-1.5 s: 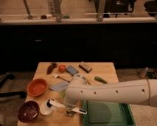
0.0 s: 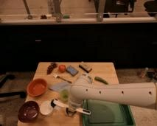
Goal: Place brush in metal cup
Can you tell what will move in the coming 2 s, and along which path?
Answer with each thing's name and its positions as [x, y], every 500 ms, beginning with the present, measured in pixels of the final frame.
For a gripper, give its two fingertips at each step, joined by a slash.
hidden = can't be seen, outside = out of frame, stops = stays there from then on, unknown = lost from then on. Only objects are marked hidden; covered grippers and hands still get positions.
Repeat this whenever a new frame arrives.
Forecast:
white dish brush: [70, 107] [70, 108] [70, 108] [71, 110] [71, 111]
robot's right gripper: [70, 109]/[70, 108] [69, 114]/[71, 103] [68, 119]/[72, 99] stops

